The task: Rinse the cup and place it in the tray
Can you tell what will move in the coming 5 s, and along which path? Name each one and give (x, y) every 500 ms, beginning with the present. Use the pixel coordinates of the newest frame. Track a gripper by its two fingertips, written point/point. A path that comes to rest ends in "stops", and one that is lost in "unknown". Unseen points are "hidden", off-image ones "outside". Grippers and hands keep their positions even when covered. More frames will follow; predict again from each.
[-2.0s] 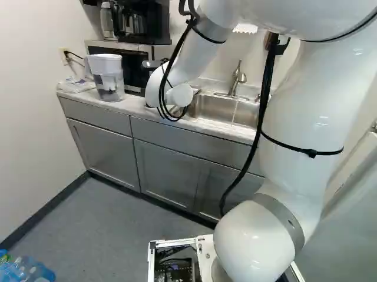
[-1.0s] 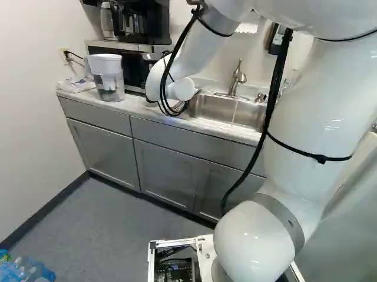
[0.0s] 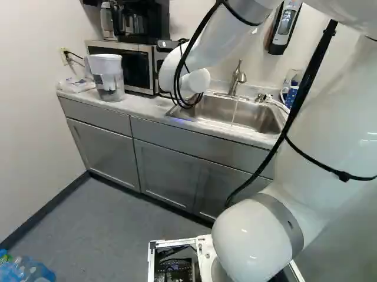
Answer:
black cup: hidden hidden hidden hidden hidden (210, 83) (219, 90) (225, 98) (234, 103) (240, 101) (240, 101)
robot gripper: (163, 75)/(176, 77) (171, 75)/(184, 77) (180, 75)/(193, 77) (188, 76)/(201, 78) (197, 78)/(210, 80) (204, 82)/(217, 83) (212, 89)/(225, 90) (219, 96)/(232, 98) (228, 102)/(241, 103) (234, 99)/(247, 101) (234, 99)/(247, 101)

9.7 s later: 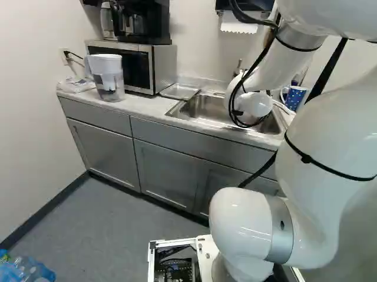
black cup: (240, 101) (240, 101) (240, 101) (237, 101) (230, 100) (225, 98) hidden hidden hidden hidden hidden
robot gripper: (234, 99)/(247, 101) (234, 99)/(247, 101) (234, 99)/(247, 101) (230, 99)/(243, 101) (224, 99)/(237, 100) (215, 93)/(228, 95) (206, 85)/(219, 87) (198, 78)/(211, 80) (194, 75)/(206, 80) (195, 73)/(204, 81) (196, 72)/(203, 82)

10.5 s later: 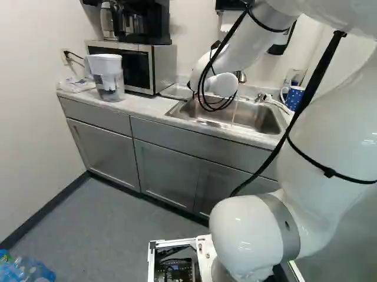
black cup: (199, 77) hidden hidden hidden hidden hidden hidden hidden hidden (182, 83) (182, 83)
robot gripper: (194, 72)/(204, 81) (194, 74)/(205, 80) (193, 75)/(206, 78) (192, 75)/(205, 77) (186, 73)/(199, 75) (181, 72)/(193, 73) (179, 75)/(191, 77) (177, 78)/(188, 80) (177, 80)/(188, 81) stops

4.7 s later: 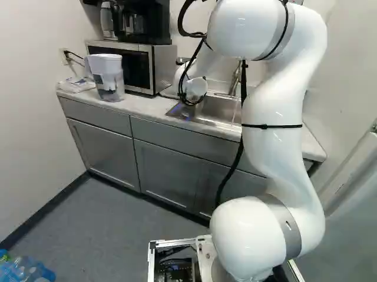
robot gripper: (177, 82)/(188, 84) (175, 82)/(190, 84) (173, 82)/(191, 84) (173, 78)/(192, 80) (173, 73)/(192, 75) (174, 67)/(193, 69) (176, 61)/(195, 64) (180, 56)/(199, 59) (184, 52)/(203, 54) (189, 50)/(208, 52) (194, 50)/(213, 52)

